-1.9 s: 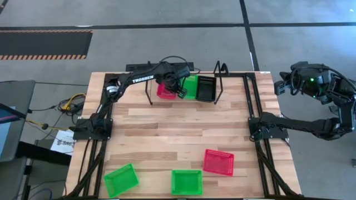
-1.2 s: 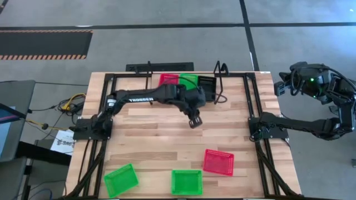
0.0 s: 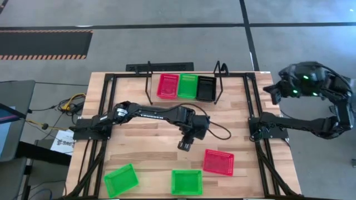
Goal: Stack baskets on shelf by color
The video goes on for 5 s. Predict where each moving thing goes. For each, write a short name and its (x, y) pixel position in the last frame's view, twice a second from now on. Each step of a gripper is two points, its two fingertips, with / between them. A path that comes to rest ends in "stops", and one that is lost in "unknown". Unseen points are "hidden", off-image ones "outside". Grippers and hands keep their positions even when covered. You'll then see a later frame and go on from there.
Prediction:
pink plastic basket: (219, 162) (219, 162) (219, 162) (219, 162) (219, 162) (219, 162) (218, 162) (212, 145) (213, 120) (219, 90) (220, 73)
robot's left gripper: (194, 137)/(192, 142) (182, 127)/(181, 129) (174, 116)/(174, 116) (172, 114)/(172, 114) (170, 122)/(170, 122) (169, 121)/(169, 121) (169, 121)/(169, 121) (170, 117)/(170, 117) (175, 98)/(175, 98) (199, 88)/(199, 88) (216, 85)/(216, 85)
robot's right gripper: (262, 89)/(262, 89) (231, 91)/(231, 91) (238, 120)/(238, 120) (228, 145)/(229, 144) (222, 152)/(222, 150) (221, 155)/(222, 151) (220, 158)/(222, 151) (219, 151)/(219, 150) (221, 104)/(221, 104) (235, 71)/(235, 71) (226, 68)/(226, 68)

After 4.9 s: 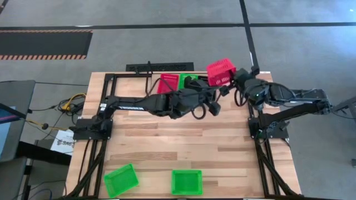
pink plastic basket: (221, 72) (215, 77) (217, 84) (218, 125) (220, 148) (220, 149) (220, 148) (219, 141) (217, 135) (212, 123) (193, 91)
robot's left gripper: (217, 86)/(217, 86) (211, 80)/(211, 80) (211, 77)/(212, 78) (215, 77)/(215, 77) (192, 92)/(192, 92) (192, 127)/(192, 127) (186, 136)/(186, 136) (171, 129)/(171, 129) (171, 127)/(171, 127) (167, 113)/(167, 113) (154, 92)/(154, 92)
robot's right gripper: (228, 66)/(228, 66) (223, 74)/(223, 74) (221, 78)/(227, 72) (224, 77)/(231, 70) (229, 108)/(231, 104) (237, 135)/(239, 133) (229, 141)/(231, 139) (226, 145)/(230, 140) (223, 144)/(224, 142) (217, 112)/(217, 112) (194, 73)/(194, 73)

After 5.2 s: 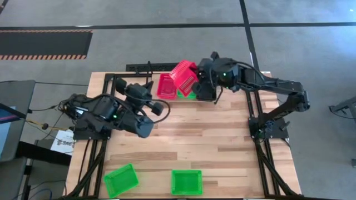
pink plastic basket: (185, 78) (186, 75) (192, 62) (197, 54) (200, 54) (203, 54) (208, 54) (213, 53) (214, 54) (210, 56) (206, 59)
robot's left gripper: (151, 81)/(151, 81) (160, 78)/(164, 79) (173, 67)/(180, 71) (173, 61)/(180, 64) (188, 71)/(194, 76) (194, 60)/(200, 65) (196, 65)/(202, 71) (197, 61)/(204, 66) (196, 54)/(202, 59) (198, 58)/(203, 64) (196, 59)/(196, 59)
robot's right gripper: (190, 67)/(190, 67) (192, 67)/(192, 67) (198, 53)/(198, 53) (206, 48)/(206, 48) (220, 47)/(220, 47) (215, 46)/(215, 46) (216, 51)/(216, 51) (228, 44)/(228, 44) (220, 48)/(220, 48) (219, 53)/(219, 53) (215, 62)/(217, 60)

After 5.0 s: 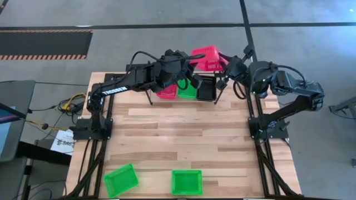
pink plastic basket: (206, 59) (197, 61) (184, 70) (174, 79) (171, 80) (169, 80) (166, 85) (164, 86) stops
robot's left gripper: (196, 59)/(196, 59) (189, 56)/(189, 56) (166, 69)/(166, 69) (165, 72)/(165, 72) (160, 72)/(160, 72) (162, 75)/(162, 75) (158, 76)/(158, 76) (159, 79)/(159, 79) (159, 80)/(159, 80) (161, 74)/(163, 75) (160, 74)/(163, 76)
robot's right gripper: (215, 62)/(217, 60) (214, 85)/(220, 72) (254, 65)/(258, 61) (260, 67)/(260, 67) (243, 89)/(243, 89) (233, 91)/(233, 91) (231, 93)/(231, 93) (231, 93)/(231, 93) (230, 93)/(230, 93) (230, 94)/(230, 94) (224, 96)/(224, 96)

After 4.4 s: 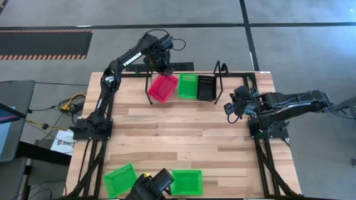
robot's left gripper: (161, 74)/(163, 75) (159, 72)/(163, 74) (157, 91)/(160, 94) (136, 110)/(136, 110) (129, 115)/(129, 115) (128, 116)/(128, 116) (128, 117)/(128, 117) (126, 135)/(126, 135) (121, 150)/(121, 150) (121, 164)/(121, 164) (119, 162)/(119, 168)
robot's right gripper: (230, 94)/(230, 94) (228, 95)/(228, 95) (190, 105)/(190, 105) (165, 115)/(165, 115) (154, 114)/(154, 114) (155, 109)/(155, 109) (161, 100)/(161, 100) (179, 105)/(179, 105) (198, 108)/(198, 108) (199, 117)/(199, 117) (198, 113)/(198, 113)

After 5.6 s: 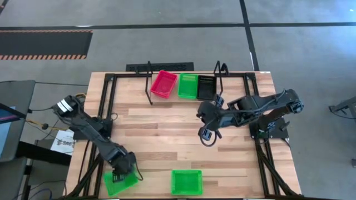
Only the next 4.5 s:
green plastic basket: (121, 179) (151, 156) (167, 134) (168, 135) (172, 136) (176, 137) (180, 139) stops
robot's left gripper: (120, 166)/(120, 172) (150, 150)/(150, 150) (165, 130)/(165, 130) (167, 129)/(167, 129) (168, 134)/(168, 134) (172, 130)/(172, 131) (171, 129)/(172, 131) (172, 132)/(173, 133) (173, 132)/(173, 133) (168, 134)/(168, 134)
robot's right gripper: (197, 116)/(197, 116) (199, 119)/(199, 119) (196, 132)/(196, 132) (191, 139)/(191, 139) (194, 133)/(194, 133) (200, 130)/(200, 130) (201, 128)/(201, 128) (202, 131)/(202, 131) (204, 132)/(204, 132) (195, 124)/(195, 123)

